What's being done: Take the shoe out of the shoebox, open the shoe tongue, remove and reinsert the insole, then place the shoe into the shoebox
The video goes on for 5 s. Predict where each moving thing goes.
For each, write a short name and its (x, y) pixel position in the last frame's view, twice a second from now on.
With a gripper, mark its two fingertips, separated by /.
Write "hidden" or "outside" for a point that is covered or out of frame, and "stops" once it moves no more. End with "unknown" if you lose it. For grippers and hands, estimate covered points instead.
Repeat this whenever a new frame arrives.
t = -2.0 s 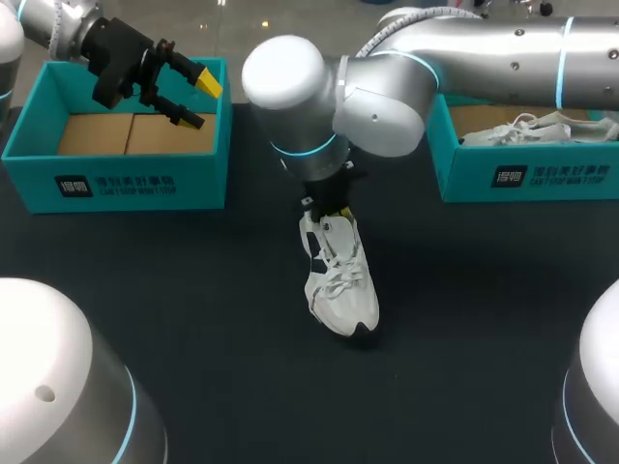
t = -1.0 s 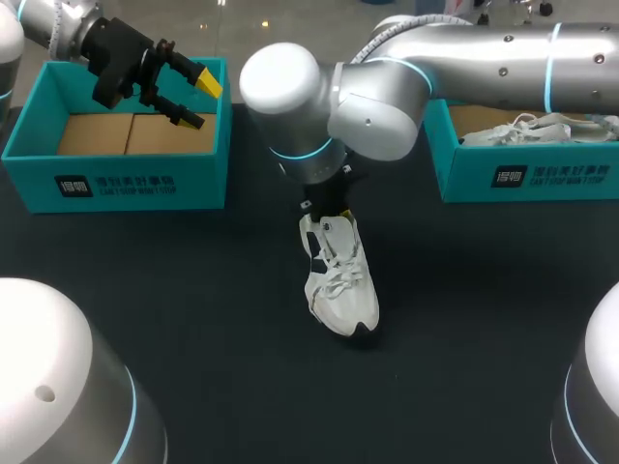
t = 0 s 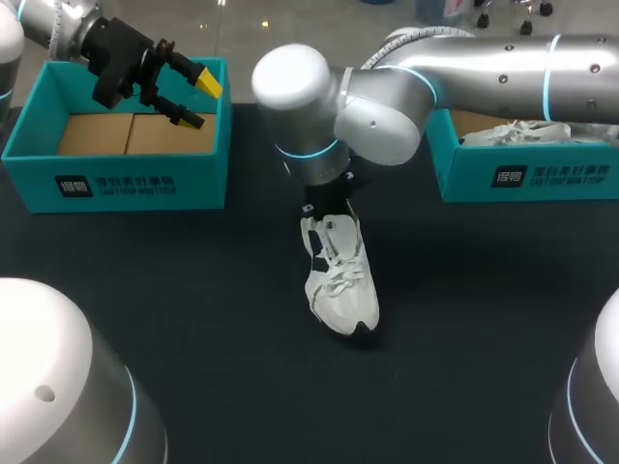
robot's right gripper: (338, 226)/(338, 226) (334, 227)/(334, 227) (332, 228)/(332, 228) (338, 221)/(338, 221) (346, 226)/(346, 226) (345, 235)/(345, 235) (339, 237)/(339, 237) (338, 230)/(338, 230) (339, 214)/(339, 214) (337, 213)/(337, 213) (333, 212)/(333, 212)

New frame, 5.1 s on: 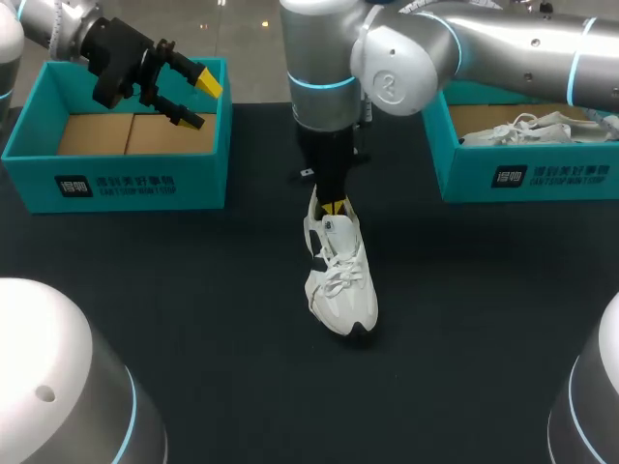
robot's right gripper: (332, 212)/(332, 212) (340, 225)/(340, 225) (326, 230)/(345, 227) (311, 234)/(357, 226) (309, 231)/(356, 222) (311, 231)/(359, 222) (319, 238)/(370, 229) (337, 248)/(359, 244) (344, 240)/(344, 239) (344, 234)/(344, 234) (342, 228)/(342, 228)

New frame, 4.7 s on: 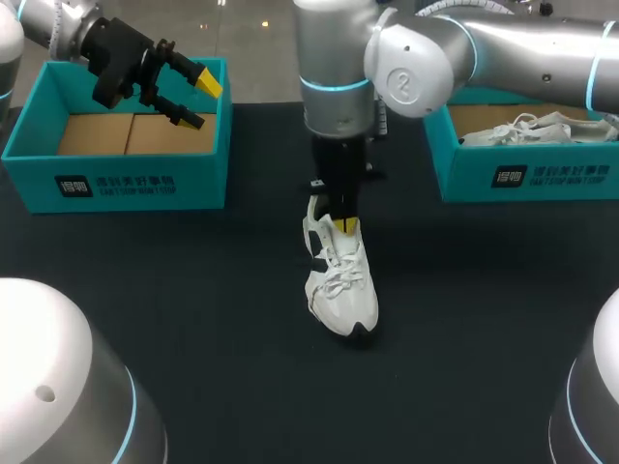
robot's right gripper: (343, 232)/(343, 232) (345, 234)/(345, 234) (347, 243)/(347, 243) (334, 227)/(334, 227) (330, 209)/(330, 209) (319, 198)/(319, 198) (320, 198)/(320, 198) (323, 195)/(323, 195) (332, 179)/(332, 179) (315, 174)/(321, 155) (320, 193)/(320, 156)

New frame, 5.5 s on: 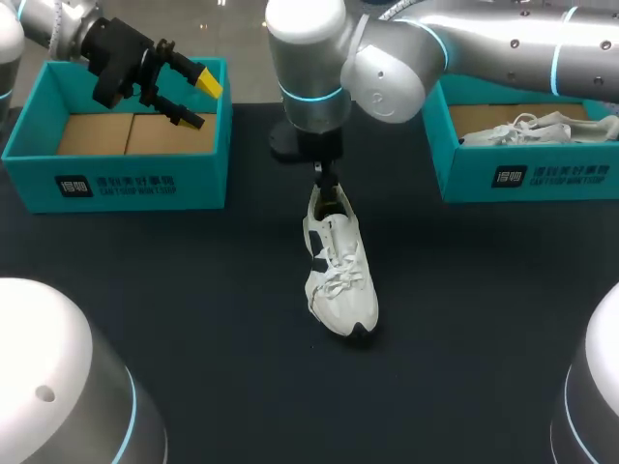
white sneaker: (339, 266) (339, 266) (339, 268) (344, 237) (349, 204) (353, 163) (374, 147) (398, 131) (432, 115) (467, 101) (506, 93)
robot's right gripper: (329, 201)/(326, 164) (331, 204)/(327, 179) (329, 204)/(327, 193) (325, 194)/(324, 189) (329, 149)/(329, 144) (334, 95)/(334, 89) (335, 92)/(335, 86) (382, 65)/(381, 59) (439, 47)/(439, 42) (446, 47)/(446, 41) (477, 38)/(476, 33)

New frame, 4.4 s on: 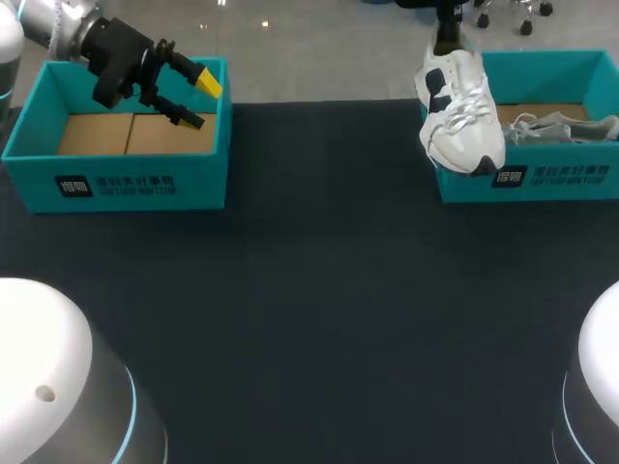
white sneaker: (459, 102) (499, 94) (534, 85) (547, 71) (526, 65) (507, 61) (510, 53) (524, 41) (532, 39) (532, 50) (532, 59)
robot's right gripper: (446, 47)/(446, 41) (463, 40)/(462, 35) (522, 29)/(522, 24) (550, 23)/(551, 18) (565, 25)/(568, 20) (569, 33)/(574, 30) (568, 31)/(574, 28) (597, 24)/(604, 22) (605, 25)/(612, 23) (607, 43)/(614, 42) (606, 48)/(613, 47)

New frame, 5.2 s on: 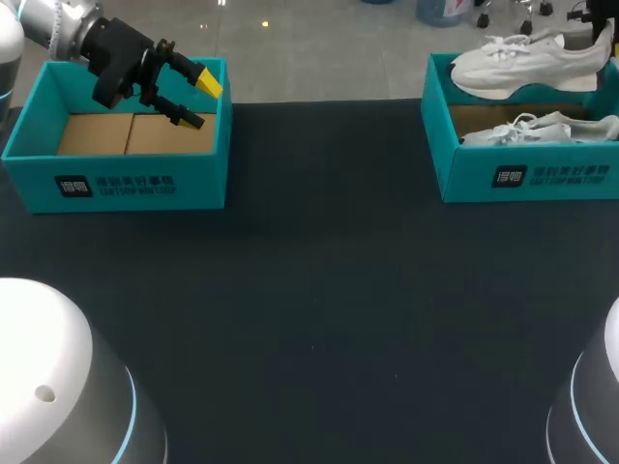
white sneaker: (532, 64) (526, 83) (523, 94) (523, 99) (522, 103) stops
robot's left gripper: (218, 96)/(203, 125) (218, 96)/(203, 125) (218, 96)/(203, 125) (218, 96)/(203, 125) (218, 96)/(203, 125) (218, 96)/(203, 125) (218, 96)/(203, 125) (218, 96)/(203, 125) (218, 96)/(203, 125) (220, 70)/(199, 111) (217, 63)/(194, 111)
robot's right gripper: (608, 55)/(614, 54) (598, 74)/(604, 73) (594, 86)/(600, 86) (590, 103)/(596, 102) (577, 101)/(603, 99) (565, 79)/(610, 77) (563, 64)/(610, 64) (564, 73)/(611, 75) (562, 74)/(610, 76) (561, 88)/(609, 88) (556, 103)/(604, 100)

